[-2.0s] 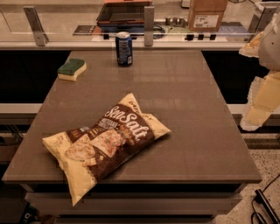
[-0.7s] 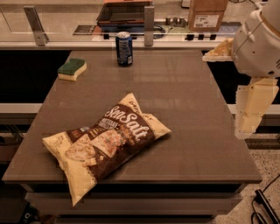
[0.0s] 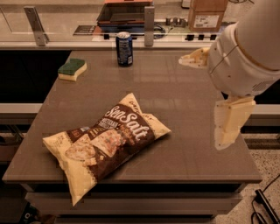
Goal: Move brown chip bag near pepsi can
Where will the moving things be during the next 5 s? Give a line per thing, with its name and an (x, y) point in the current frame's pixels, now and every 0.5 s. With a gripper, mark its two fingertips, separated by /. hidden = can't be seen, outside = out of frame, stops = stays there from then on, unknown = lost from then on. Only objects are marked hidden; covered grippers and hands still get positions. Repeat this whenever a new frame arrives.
robot gripper: (179, 61)/(220, 147) (153, 69)/(191, 147) (140, 81)/(177, 153) (134, 95)/(170, 162) (127, 101)/(163, 163) (119, 104)/(157, 160) (111, 106)/(151, 157) (116, 114)/(145, 152) (122, 122)/(139, 147) (126, 128)/(134, 143) (127, 129)/(133, 143)

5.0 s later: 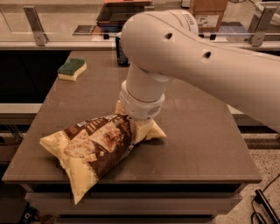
brown chip bag: (102, 143) (116, 131) (130, 112) (145, 91) (159, 69) (169, 52) (178, 41) (179, 43) (176, 49) (172, 53) (170, 56)
robot gripper: (127, 129)/(133, 143) (139, 118)/(145, 131) (151, 101)/(157, 114) (165, 81)/(170, 93) (178, 61)/(183, 72) (187, 46)/(191, 56) (195, 36)/(199, 45) (194, 37)/(198, 46) (190, 42)/(194, 50) (186, 46)/(190, 54) (183, 49)/(187, 56)

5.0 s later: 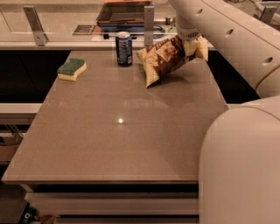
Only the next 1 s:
brown chip bag: (170, 56) (171, 58) (176, 61)
robot gripper: (183, 49)/(187, 56) (182, 49)/(187, 58) (180, 47)/(189, 62)

